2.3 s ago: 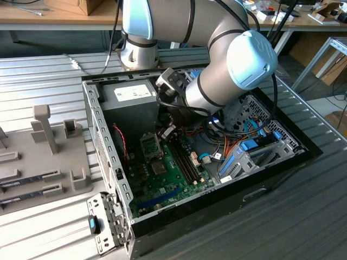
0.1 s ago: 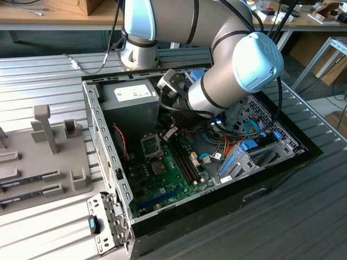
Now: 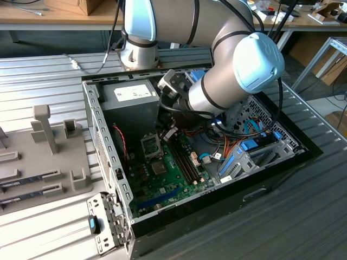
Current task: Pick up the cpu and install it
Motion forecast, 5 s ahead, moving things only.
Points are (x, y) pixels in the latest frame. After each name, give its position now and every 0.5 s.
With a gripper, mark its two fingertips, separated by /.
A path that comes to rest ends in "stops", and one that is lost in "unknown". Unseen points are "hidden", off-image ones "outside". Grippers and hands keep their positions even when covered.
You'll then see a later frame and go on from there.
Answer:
gripper: (160, 134)/(160, 134) (160, 136)/(160, 136) (161, 137)/(161, 137) (162, 136)/(162, 137) (163, 136)/(163, 136) (163, 136)/(163, 136) (164, 136)/(164, 136) (164, 136)/(164, 136) (164, 136)/(164, 137) stops

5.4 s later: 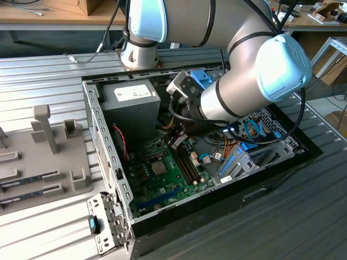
metal CPU socket cover: (155, 152) (155, 154) (156, 160) (158, 167) stops
gripper: (166, 139)/(166, 139) (167, 141)/(167, 141) (168, 143)/(168, 143) (176, 142)/(176, 142) (177, 136)/(177, 137) (176, 128)/(176, 128) (173, 124)/(173, 124) (175, 130)/(175, 130) (178, 136)/(178, 137) (180, 141)/(180, 141) (182, 141)/(181, 141)

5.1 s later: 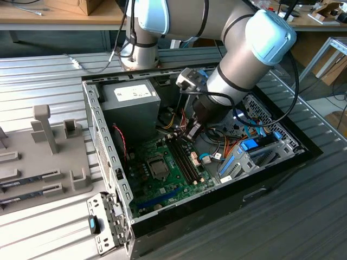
gripper: (182, 141)/(182, 141) (187, 141)/(187, 142) (187, 141)/(187, 141) (186, 140)/(186, 140) (183, 136)/(183, 136) (181, 135)/(181, 135) (177, 136)/(177, 136) (173, 136)/(173, 136) (173, 136)/(172, 137) (171, 134)/(171, 134) (169, 130)/(169, 130)

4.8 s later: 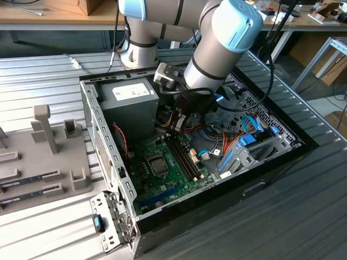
gripper: (170, 131)/(170, 131) (168, 130)/(168, 130) (167, 129)/(167, 129) (165, 128)/(165, 128) (163, 128)/(163, 129) (162, 130)/(162, 130) (162, 130)/(162, 130) (161, 130)/(161, 130) (160, 129)/(160, 130) (159, 131)/(159, 131) (159, 133)/(159, 133)

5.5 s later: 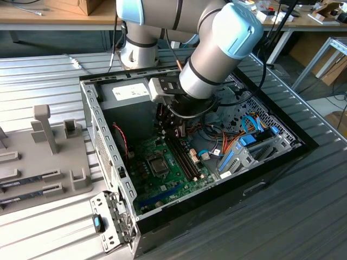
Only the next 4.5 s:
gripper: (159, 134)/(159, 134) (160, 133)/(160, 133) (160, 133)/(160, 133) (160, 135)/(160, 135) (161, 136)/(161, 136) (162, 137)/(162, 137) (163, 140)/(163, 140) (166, 146)/(166, 146) stops

